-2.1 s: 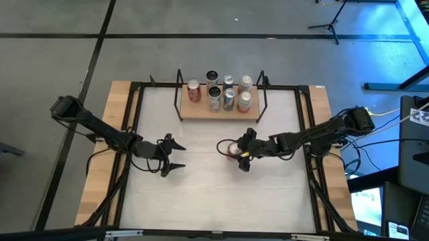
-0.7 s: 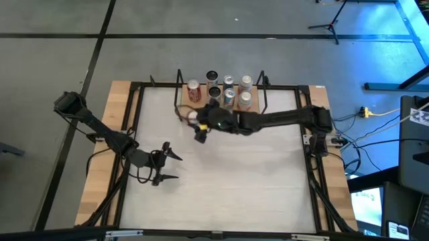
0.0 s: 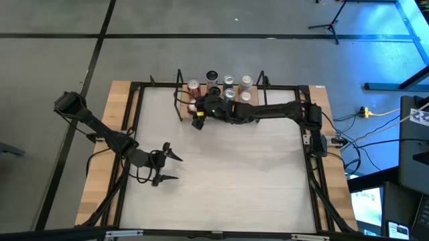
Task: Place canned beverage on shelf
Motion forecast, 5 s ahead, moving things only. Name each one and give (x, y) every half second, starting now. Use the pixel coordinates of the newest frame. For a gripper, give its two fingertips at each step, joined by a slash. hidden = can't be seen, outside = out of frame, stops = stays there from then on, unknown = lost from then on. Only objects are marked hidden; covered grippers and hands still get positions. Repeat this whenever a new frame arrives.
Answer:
robot's right gripper: (189, 110)/(195, 100) (189, 109)/(195, 99) (187, 111)/(193, 101) (188, 111)/(194, 102) (188, 112)/(195, 102) (188, 110)/(196, 99) (188, 110)/(195, 99) (187, 111)/(196, 99) (187, 107)/(196, 95) (186, 104)/(195, 92) (191, 127)/(194, 120)

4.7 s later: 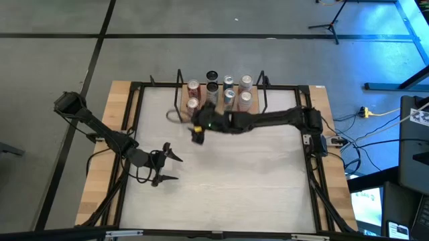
robot's left gripper: (183, 162)/(179, 178) (183, 162)/(179, 178) (183, 162)/(179, 178) (183, 162)/(179, 179) (184, 161)/(180, 177) (180, 144)/(179, 150) (176, 143)/(176, 144) (172, 137)/(172, 137) (171, 136)/(171, 136) (171, 139)/(171, 139) (171, 134)/(171, 134)
robot's right gripper: (188, 123)/(194, 109) (192, 122)/(193, 118) (191, 115)/(192, 113) (190, 111)/(191, 109) (193, 126)/(193, 123) (213, 139)/(214, 136) (238, 139)/(238, 136) (253, 138)/(253, 136) (262, 139)/(262, 137) stops

